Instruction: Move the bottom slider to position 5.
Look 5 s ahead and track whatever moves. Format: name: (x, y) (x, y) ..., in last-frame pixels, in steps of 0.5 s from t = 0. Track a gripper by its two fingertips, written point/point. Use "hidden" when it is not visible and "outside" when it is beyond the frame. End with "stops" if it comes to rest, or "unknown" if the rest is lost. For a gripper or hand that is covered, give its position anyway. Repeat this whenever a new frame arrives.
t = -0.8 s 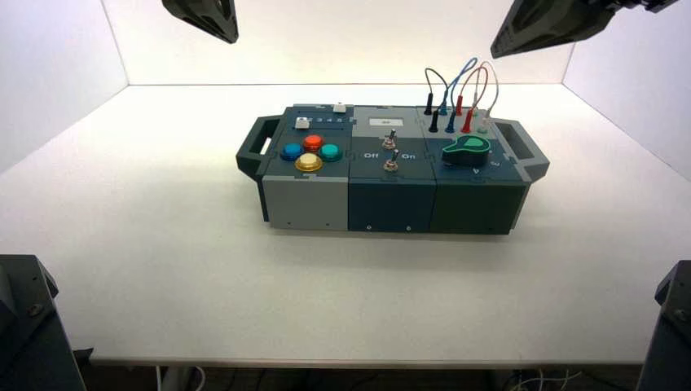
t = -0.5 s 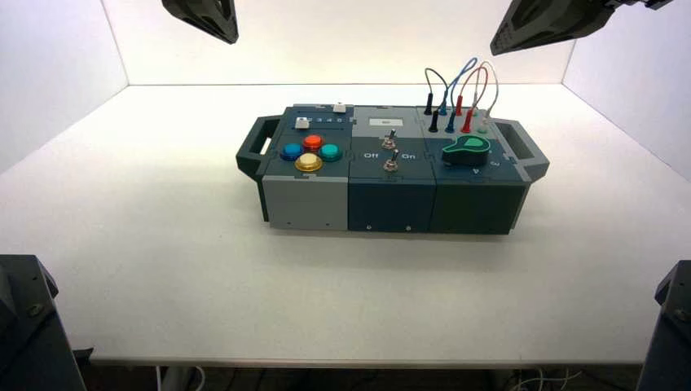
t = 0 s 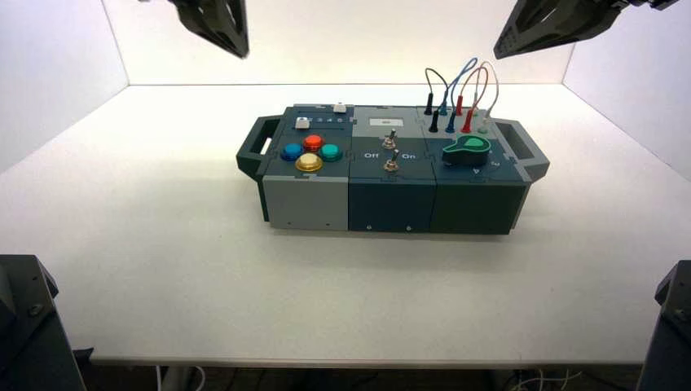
robot's left gripper: (237, 45)/(237, 45) (270, 82)/(270, 82) (293, 110)/(293, 110) (295, 116)/(295, 116) (289, 119)/(289, 119) (287, 109)/(287, 109) (288, 106)/(289, 106) (292, 114)/(292, 115) (296, 115)/(296, 115) (300, 113)/(300, 114) (307, 116)/(307, 116)

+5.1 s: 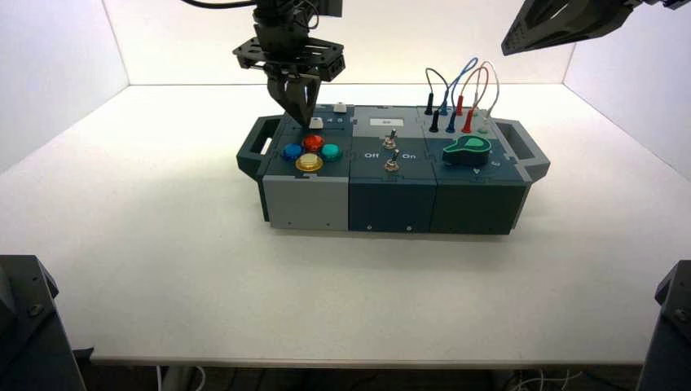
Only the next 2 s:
white slider knob: (316, 123) (321, 123) (324, 123) (329, 124) (335, 124)
robot's left gripper: (307, 116)/(307, 116) (311, 117)/(312, 117) (314, 117)/(315, 117) (325, 114)/(325, 114) (326, 116)/(327, 116)

